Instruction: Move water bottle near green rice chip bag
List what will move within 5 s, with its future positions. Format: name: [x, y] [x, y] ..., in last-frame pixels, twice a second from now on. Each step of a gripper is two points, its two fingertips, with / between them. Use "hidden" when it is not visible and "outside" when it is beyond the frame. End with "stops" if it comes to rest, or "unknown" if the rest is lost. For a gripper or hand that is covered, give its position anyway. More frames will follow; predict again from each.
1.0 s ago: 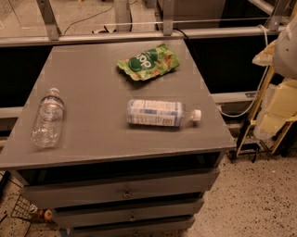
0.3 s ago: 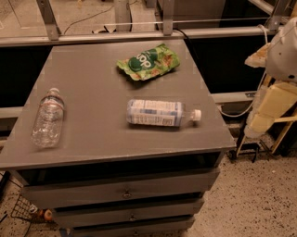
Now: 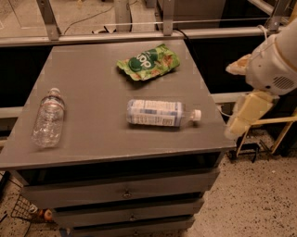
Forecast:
blue and white labeled water bottle: [162, 113] [162, 113] [162, 113] [162, 113] [162, 113] [170, 108] [177, 103] [195, 89] [195, 85] [193, 79] [191, 73]
robot gripper with yellow fingers: [227, 69]/[229, 136] [205, 76]/[206, 137] [191, 79]/[191, 137] [181, 87]/[180, 136] [171, 95]/[169, 134] [177, 93]/[175, 124] [184, 91]/[182, 114] [201, 78]/[198, 100] [201, 73]/[197, 95] [199, 69]/[195, 90] [197, 65]/[194, 85]

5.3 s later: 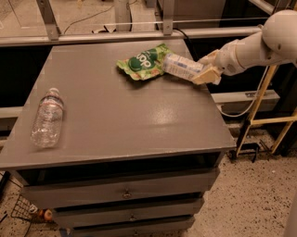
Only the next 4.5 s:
blue and white labeled water bottle: [190, 69] [186, 68] [182, 66] [180, 65] stops
green rice chip bag: [148, 62] [145, 62] [142, 61] [139, 61] stops
robot gripper with yellow fingers: [196, 63]/[193, 81] [193, 61]/[189, 80] [189, 59]/[185, 78] [187, 58]/[181, 77] [187, 59]/[181, 78] [187, 58]/[181, 80] [188, 56]/[179, 85] [190, 52]/[179, 88] [199, 41]/[185, 83] [207, 32]/[190, 78]

